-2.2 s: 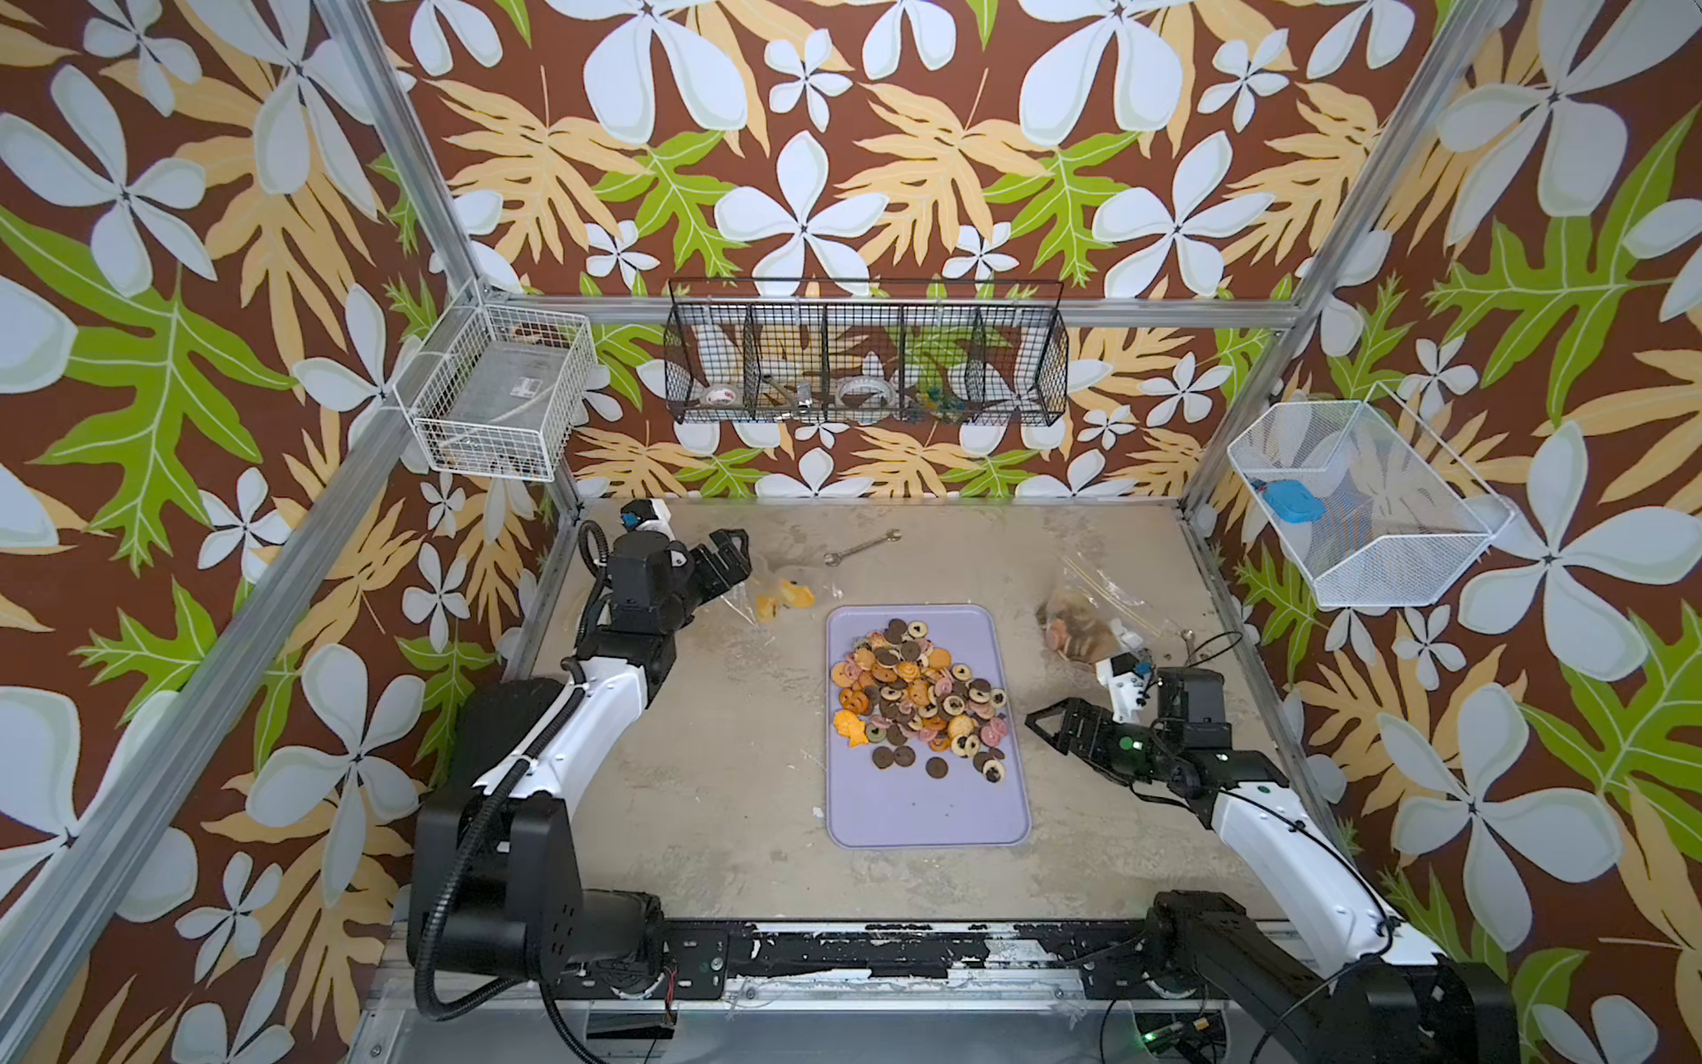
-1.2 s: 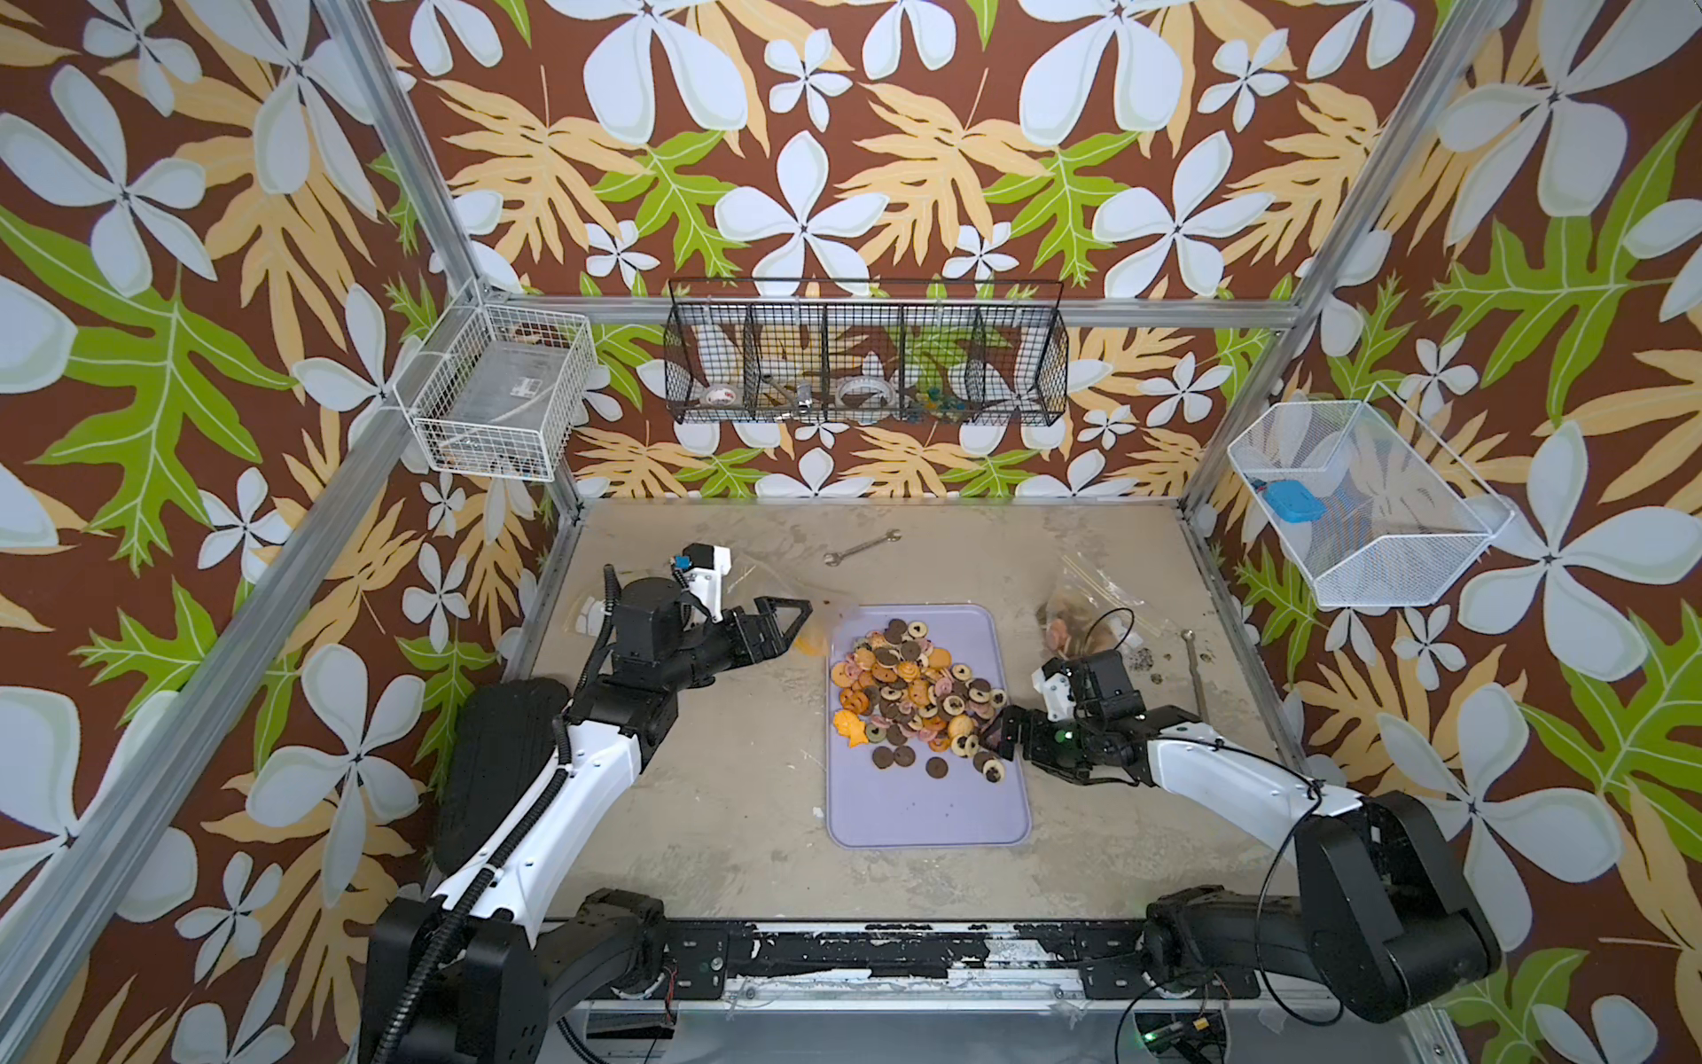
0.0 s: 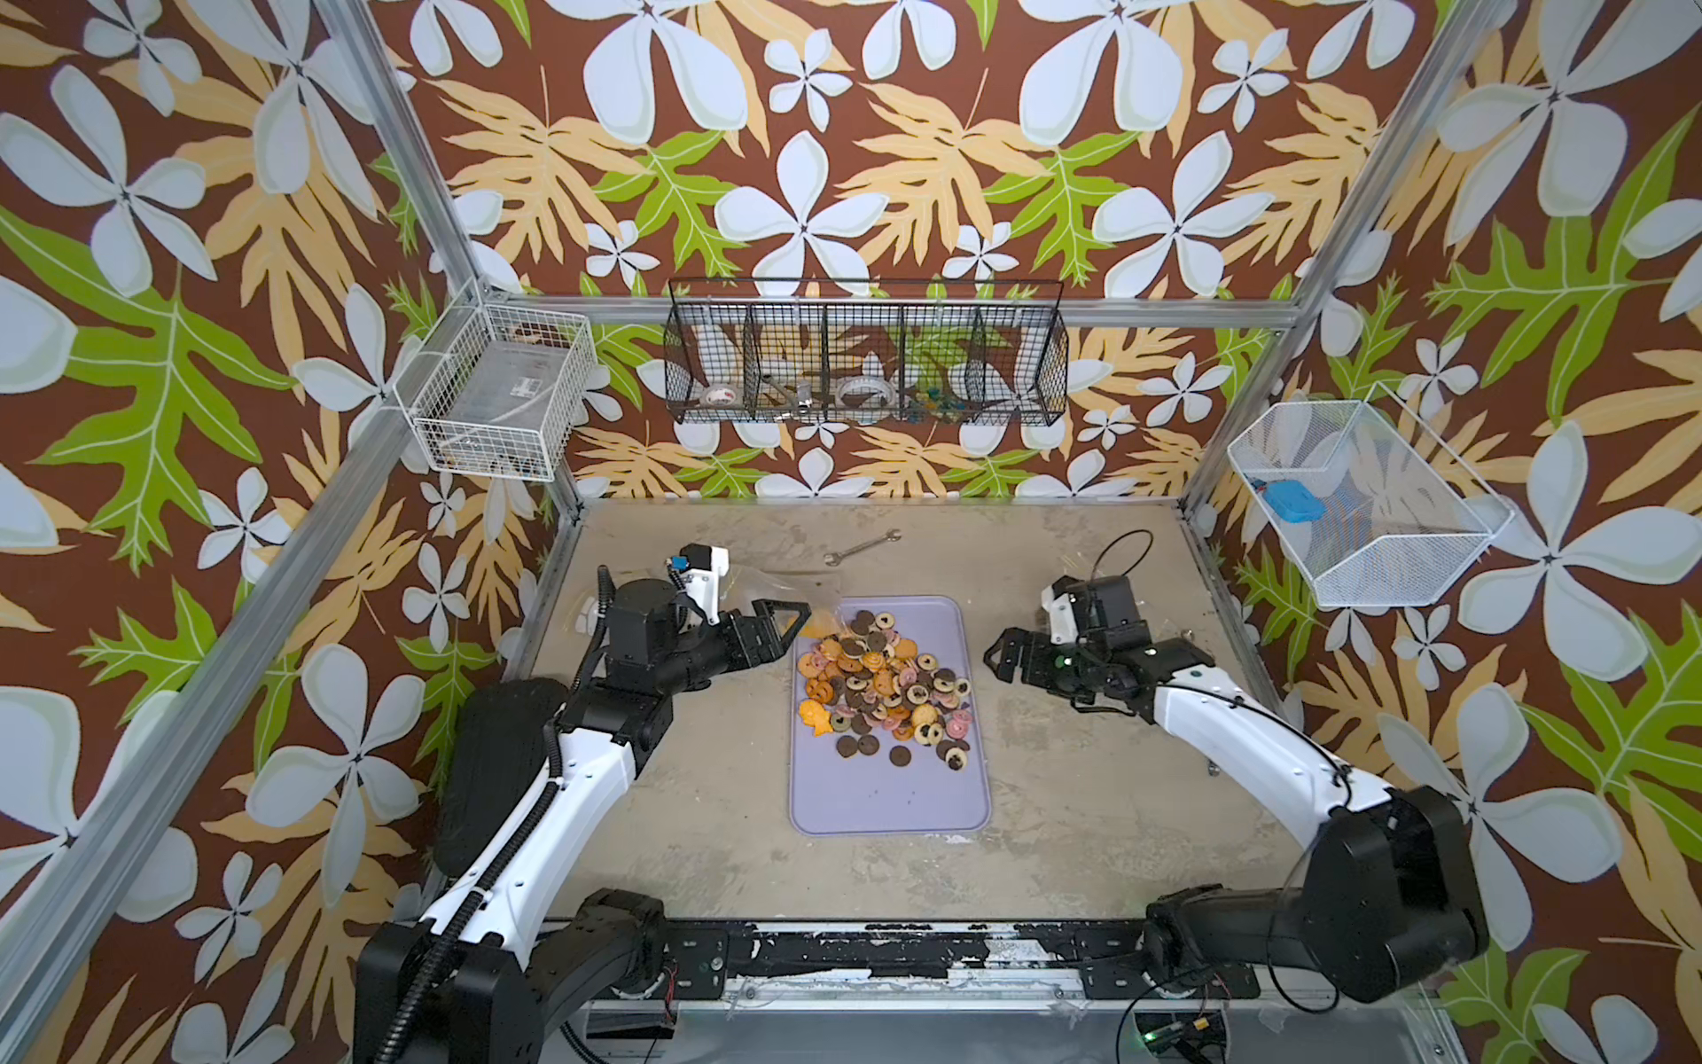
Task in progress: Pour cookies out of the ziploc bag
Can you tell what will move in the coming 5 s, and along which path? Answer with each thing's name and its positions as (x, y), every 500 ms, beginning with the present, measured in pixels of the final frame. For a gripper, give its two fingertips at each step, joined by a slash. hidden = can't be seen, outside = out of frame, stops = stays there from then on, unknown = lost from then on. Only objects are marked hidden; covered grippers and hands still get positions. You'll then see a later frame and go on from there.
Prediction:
ziploc bag of cookies: (1090, 614) (1090, 614) (1090, 614) (1088, 617) (1086, 617) (1085, 617) (1085, 617) (1084, 617) (1083, 617) (1074, 625) (1056, 654)
robot's left gripper: (765, 621)/(807, 609) (791, 642)/(832, 633) (827, 663)/(868, 658) (831, 668)/(871, 664) stops
robot's right gripper: (983, 660)/(1039, 676) (1056, 560)/(1129, 559) (1112, 540)/(1154, 539) (1089, 568)/(1116, 570) (1090, 584)/(1116, 589) (1091, 589)/(1114, 594) (1079, 567)/(1118, 571) (1078, 576)/(1094, 578) (1077, 579)/(1081, 579) (1079, 577)/(1080, 578) (1070, 592)/(1071, 592)

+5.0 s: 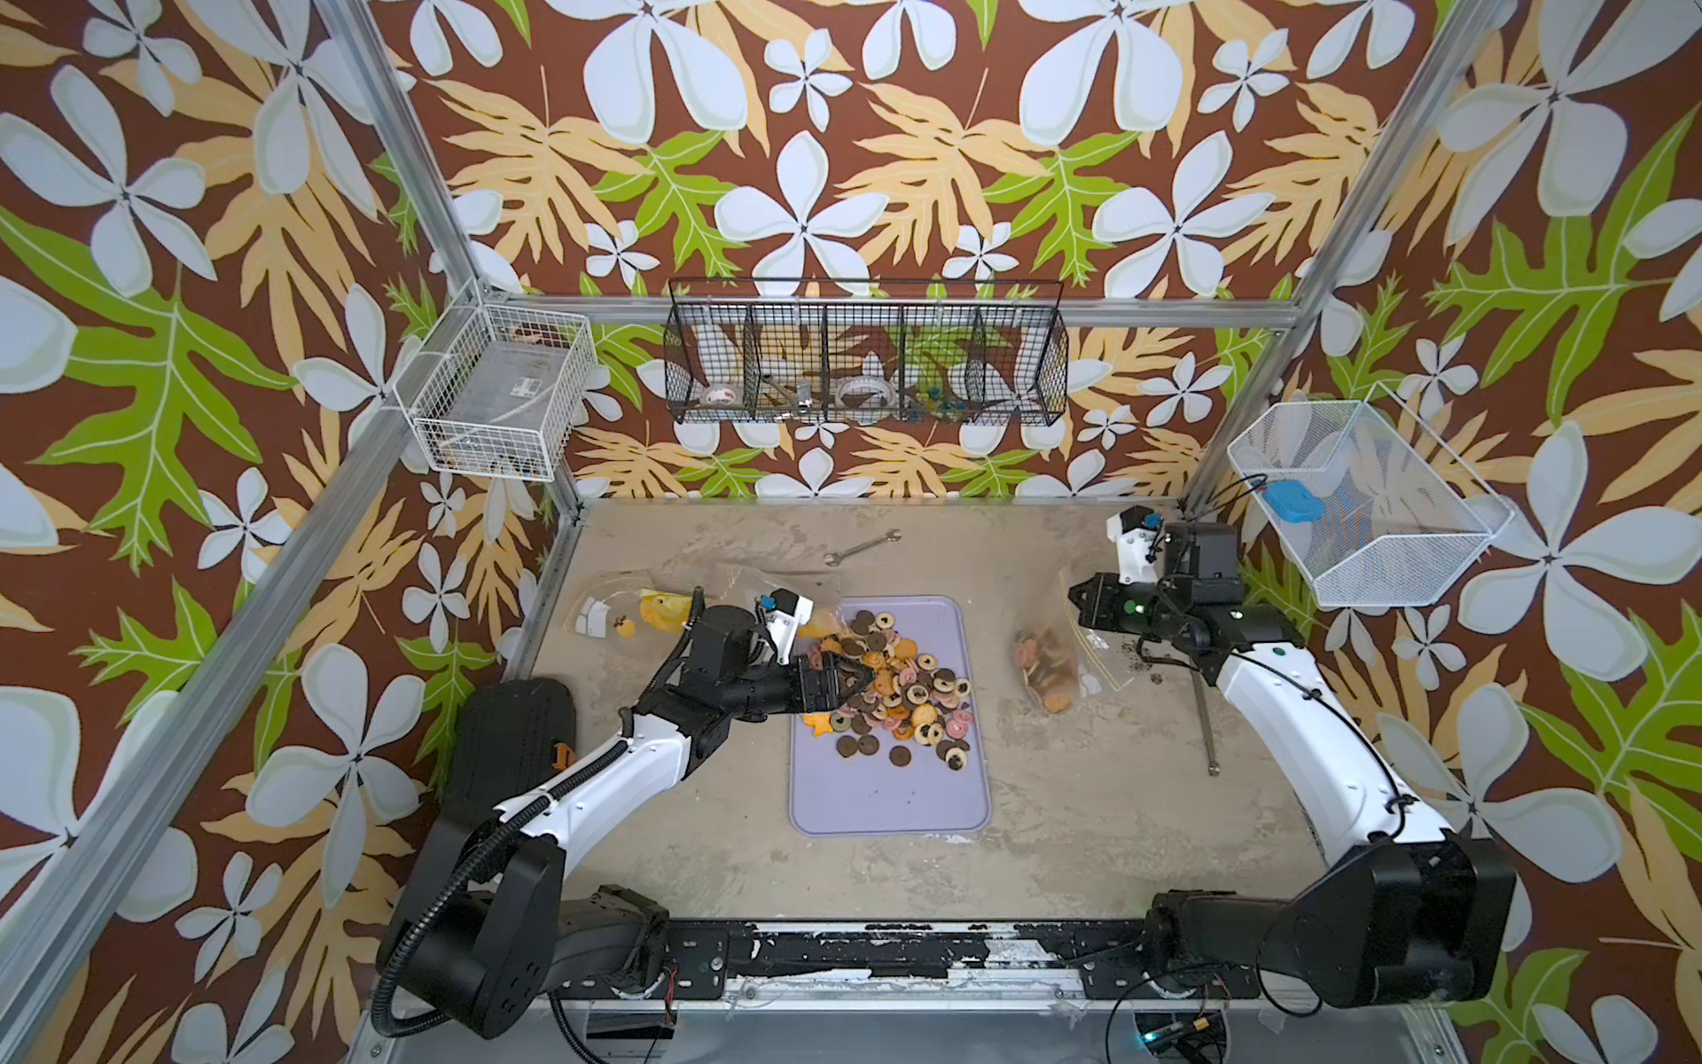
ziploc bag of cookies: (1056, 654) (1018, 678) (1016, 682) (1014, 686) stops
robot's left gripper: (833, 680)/(872, 674) (839, 682)/(879, 677) (873, 679)/(918, 675) (956, 671)/(1012, 667) (989, 661)/(1045, 655) (1002, 661)/(1025, 659) (990, 680)/(1007, 679) (973, 659)/(1037, 660) (980, 675)/(1015, 674) (998, 677)/(1019, 677) (1001, 684)/(1006, 684)
robot's right gripper: (1069, 592)/(1071, 592) (1030, 629)/(1032, 630) (1009, 613)/(1071, 615) (1088, 648)/(1152, 671) (1085, 676)/(1143, 701) (1082, 683)/(1138, 707) (1067, 676)/(1091, 687) (1023, 685)/(1035, 689) (1012, 700)/(1023, 704) stops

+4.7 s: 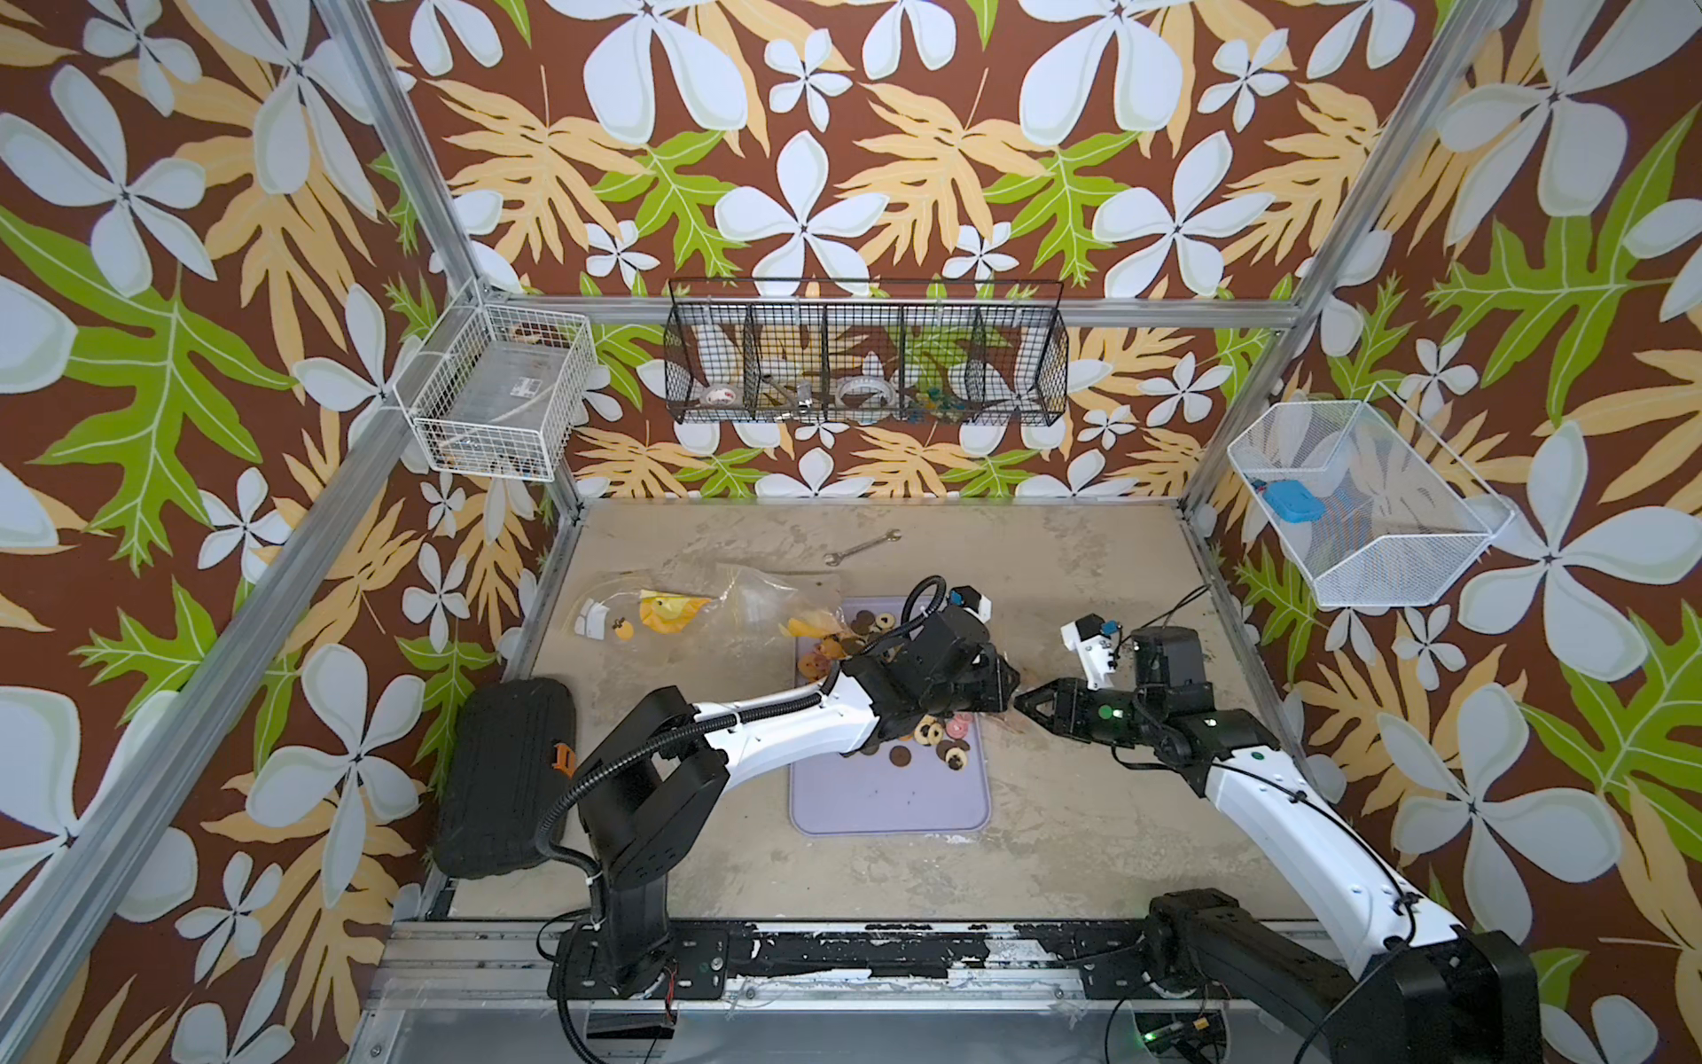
robot's left gripper: (1004, 680)/(1019, 680) (996, 689)/(1000, 689) (994, 697)/(997, 697) (997, 697)/(999, 697) (994, 695)/(996, 695) (989, 695)/(991, 695) stops
robot's right gripper: (1015, 703)/(1024, 706) (1023, 706)/(1033, 708) (1013, 696)/(1028, 698) (999, 704)/(1013, 707) (1000, 708)/(1004, 709) (998, 703)/(1004, 704) (995, 700)/(996, 700) (1001, 692)/(1002, 692) (997, 696)/(1004, 697) (985, 698)/(995, 699) (983, 702)/(988, 703)

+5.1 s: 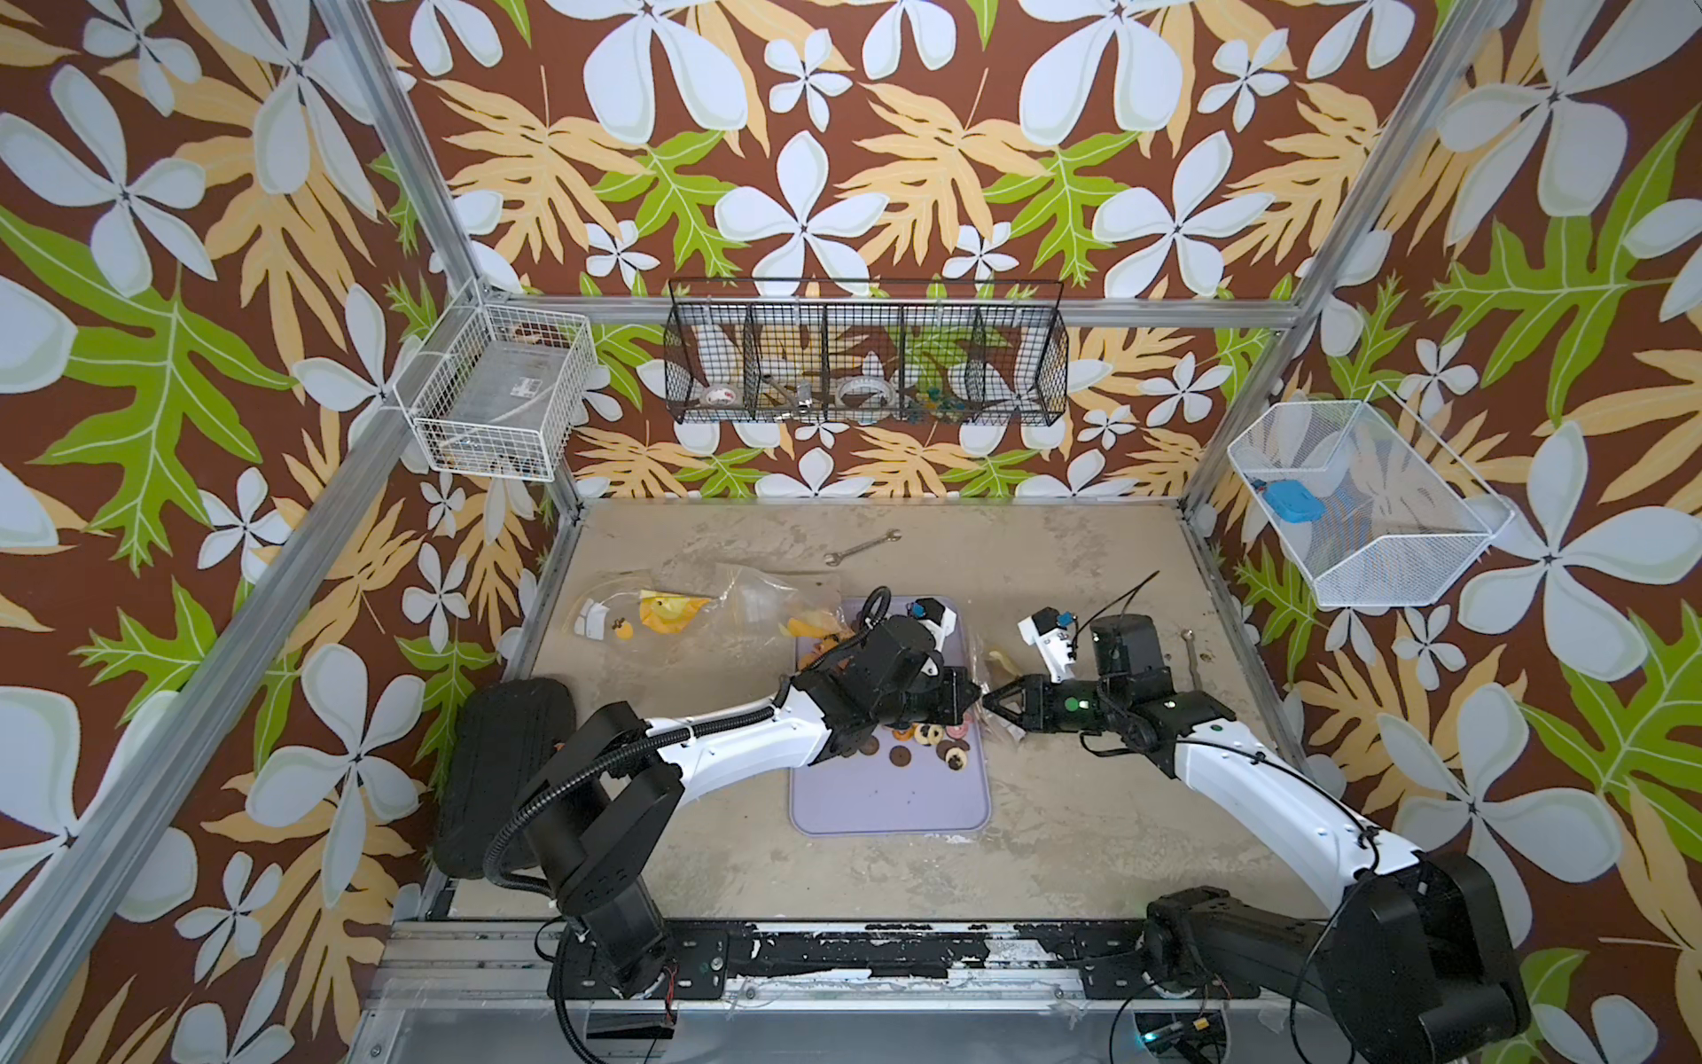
robot's left gripper: (977, 692)/(978, 692) (977, 693)/(978, 693) (977, 692)/(979, 692) (977, 695)/(978, 695) (927, 687)/(985, 689) (946, 688)/(985, 685) (968, 694)/(981, 693) stops
robot's right gripper: (983, 702)/(988, 703) (982, 700)/(984, 700) (989, 694)/(991, 694) (1010, 685)/(1013, 684) (1000, 686)/(1002, 686) (984, 695)/(987, 695) (988, 696)/(989, 696) (992, 696)/(994, 696) (996, 695)/(998, 695) (1014, 679)/(1016, 678) (983, 680)/(1011, 673)

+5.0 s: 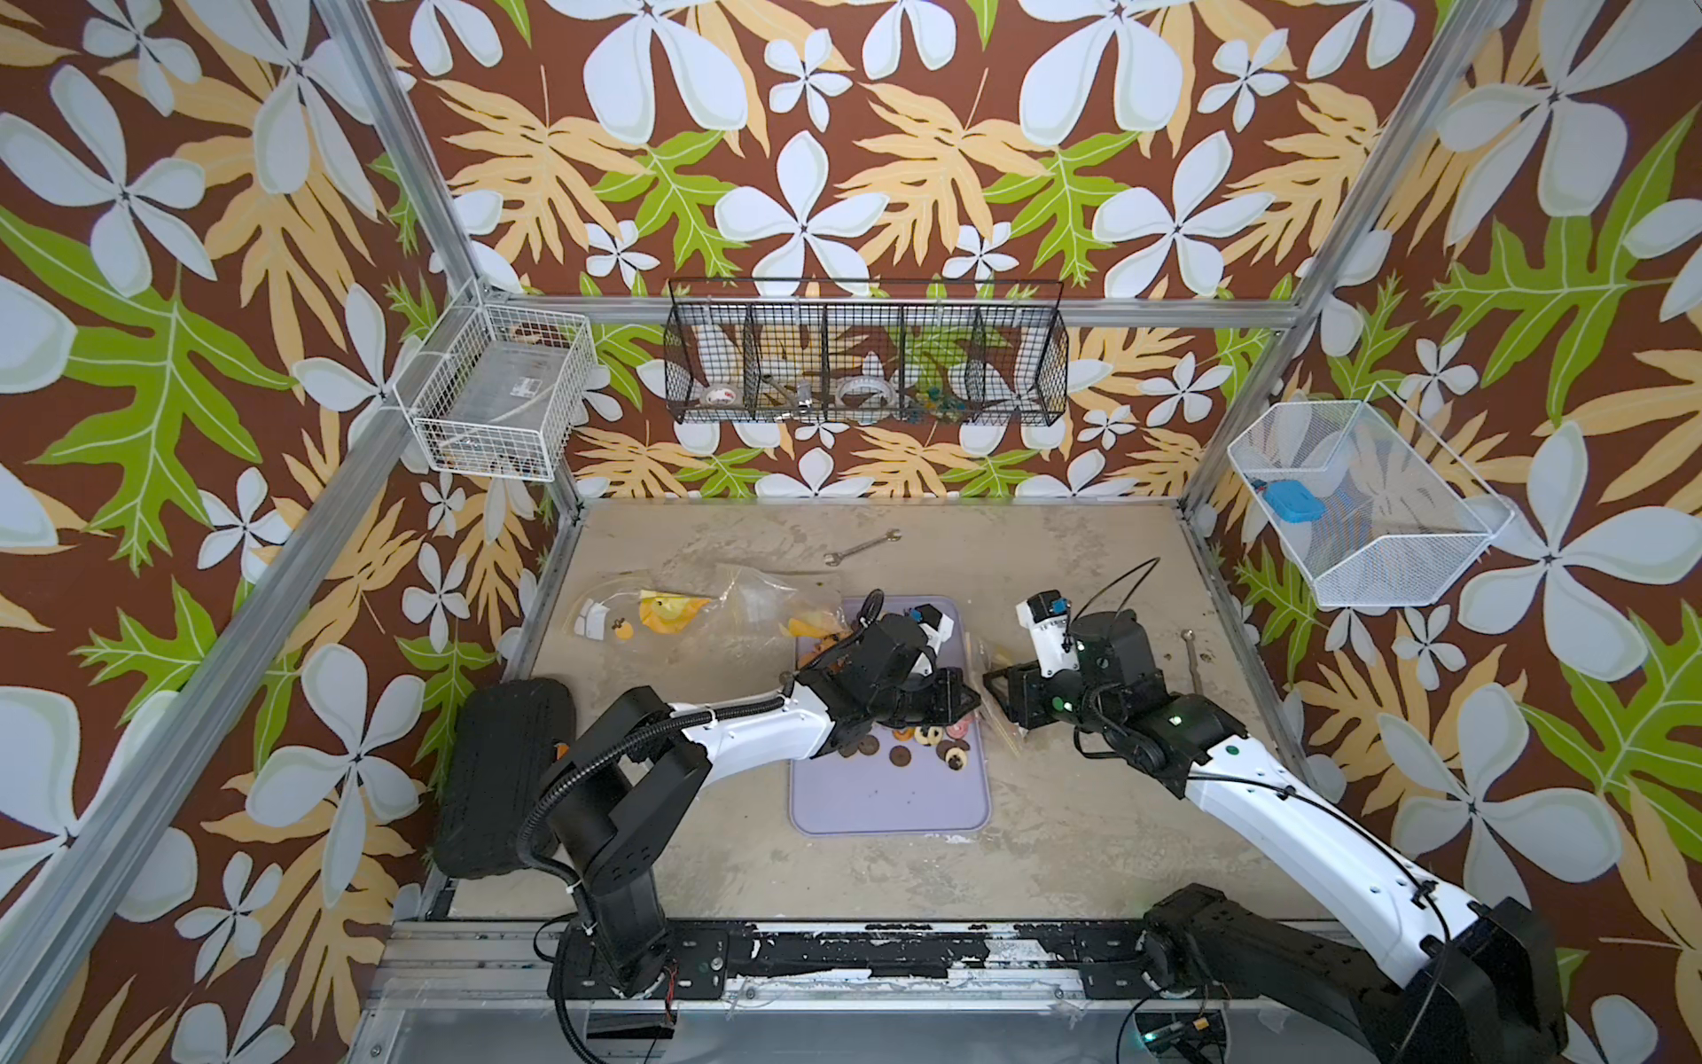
robot's left gripper: (978, 700)/(979, 700) (990, 689)/(991, 689) (987, 692)/(988, 692) (988, 694)/(989, 694) (989, 697)/(990, 697) (930, 674)/(984, 675) (939, 666)/(982, 661) (957, 681)/(984, 677) (976, 694)/(1000, 692) (975, 698)/(988, 697) (976, 700)/(981, 699)
robot's right gripper: (983, 680)/(1011, 673) (981, 697)/(1001, 692) (988, 696)/(1000, 693) (992, 697)/(995, 696) (1022, 681)/(1025, 680) (1004, 676)/(1006, 676) (995, 691)/(997, 691) stops

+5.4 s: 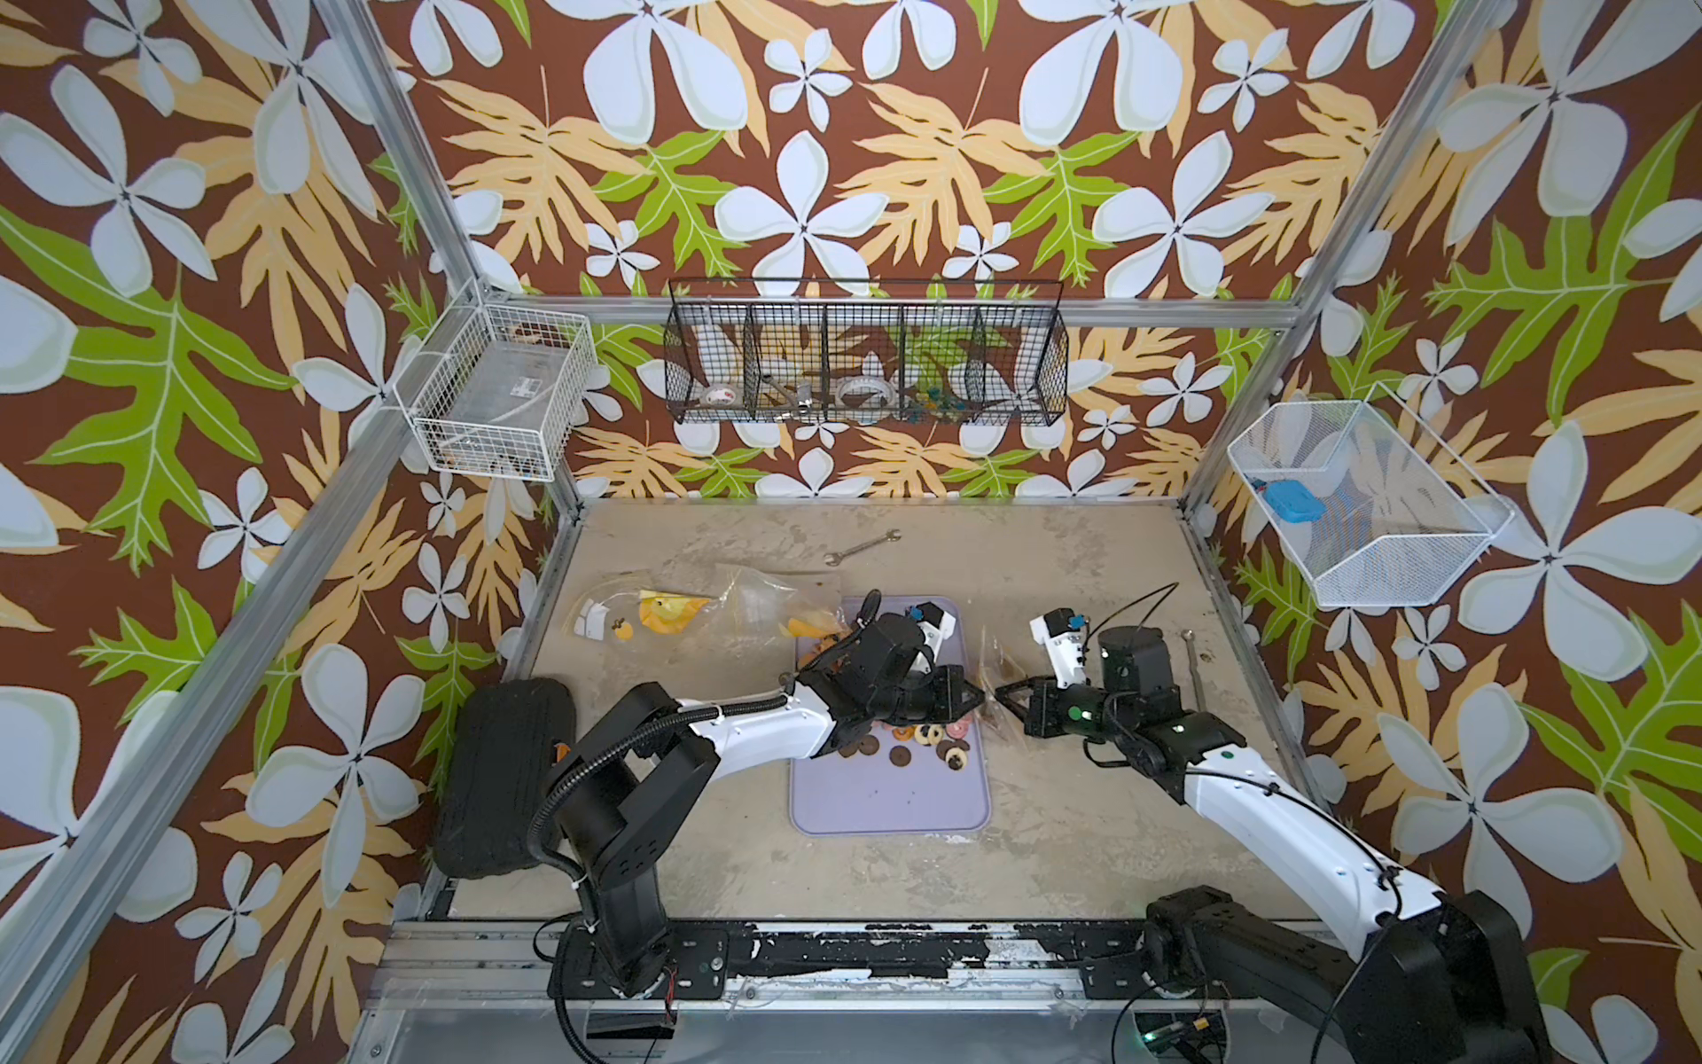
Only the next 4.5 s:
robot's right gripper: (996, 694)/(998, 694) (1015, 678)/(1018, 678) (989, 692)/(991, 692) (985, 698)/(986, 698) (988, 696)/(990, 696) (989, 695)/(991, 695) (991, 694)/(993, 694) (1003, 684)/(1006, 683) (1028, 659)/(1031, 659) (996, 678)/(1018, 674)

